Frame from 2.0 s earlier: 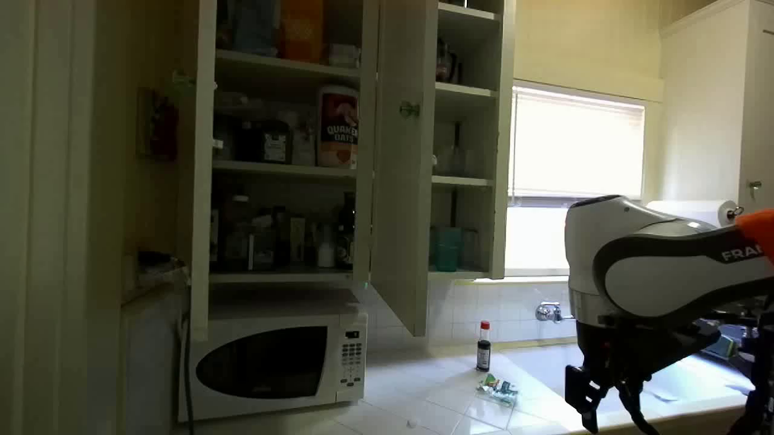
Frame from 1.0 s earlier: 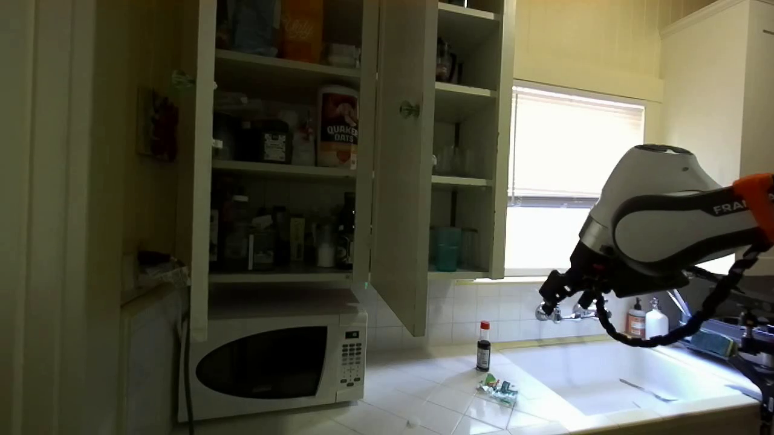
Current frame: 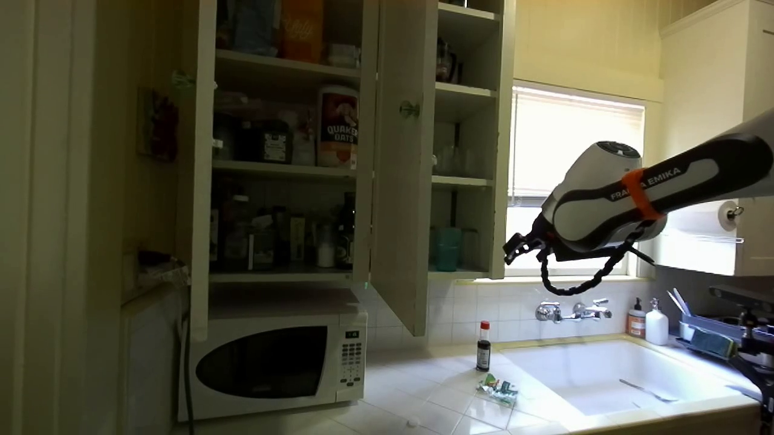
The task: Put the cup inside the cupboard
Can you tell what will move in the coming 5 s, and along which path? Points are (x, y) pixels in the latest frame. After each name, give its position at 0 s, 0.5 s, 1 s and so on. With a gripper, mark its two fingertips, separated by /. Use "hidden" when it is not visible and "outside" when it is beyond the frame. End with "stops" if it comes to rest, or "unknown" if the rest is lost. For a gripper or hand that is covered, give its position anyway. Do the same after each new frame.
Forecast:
teal plastic cup: (447, 249) (447, 249) (447, 249) (447, 249) (447, 249) (447, 249) (447, 249) (447, 249) (445, 247) (451, 237) (464, 220)
gripper: (536, 259)/(507, 263) (526, 249)/(498, 252) (496, 250)/(471, 255) (484, 253)/(459, 258) (482, 262)/(458, 266) (468, 262)/(444, 267) (464, 263)/(441, 268) (454, 263)/(434, 268) (452, 262)/(433, 267) (462, 262)/(442, 267) (477, 244)/(457, 250)

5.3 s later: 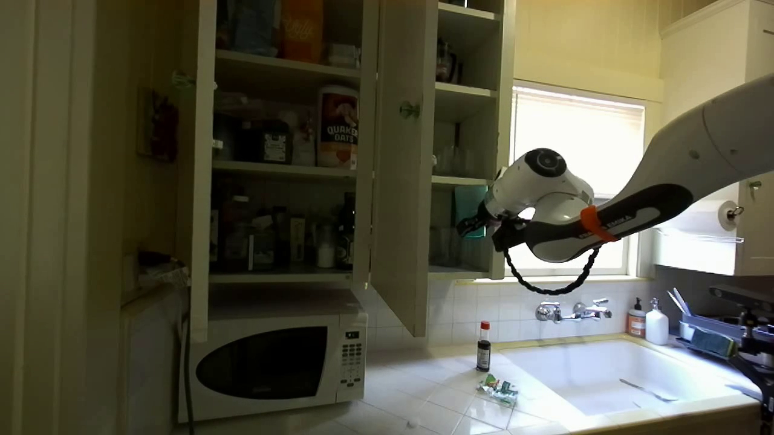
teal plastic cup: (470, 211) (473, 198) (476, 184) (494, 161) (508, 138) (502, 130) (491, 145) (475, 142) (471, 144) (467, 147) (465, 148)
gripper: (482, 228)/(461, 235) (493, 200)/(472, 205) (484, 202)/(464, 207) (507, 184)/(487, 189) (513, 157)/(497, 163) (504, 151)/(490, 154) (497, 165)/(479, 167) (484, 164)/(464, 165) (476, 165)/(457, 163) (476, 173)/(457, 172) (474, 173)/(454, 173)

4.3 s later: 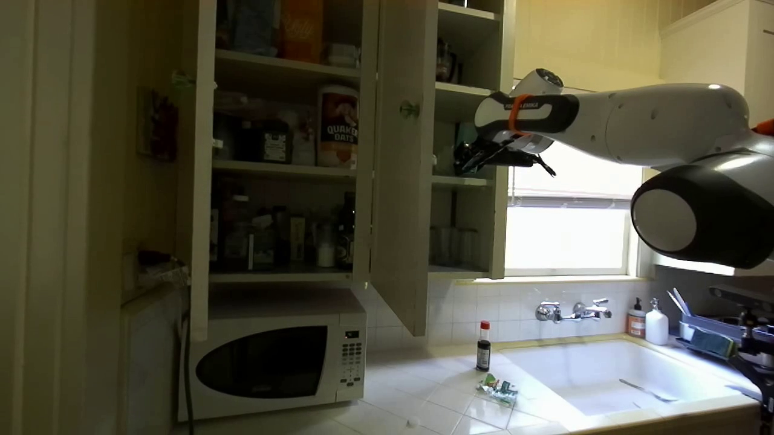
teal plastic cup: (468, 146) (466, 148) (463, 150) (462, 149) (459, 149) (457, 149) (455, 149) stops
gripper: (476, 169)/(456, 168) (475, 173)/(456, 173) (472, 170)/(453, 172) (470, 172)/(452, 174) (466, 172)/(448, 174) (463, 172)/(445, 174) (462, 172)/(444, 174) stops

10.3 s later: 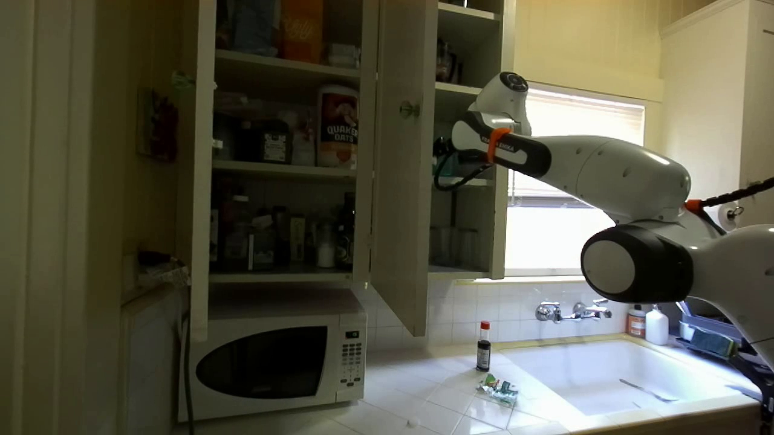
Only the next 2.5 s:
gripper: (459, 159)/(434, 160) (456, 156)/(432, 156) (459, 151)/(435, 151) (461, 153)/(436, 153) (466, 153)/(441, 153) (485, 157)/(460, 159)

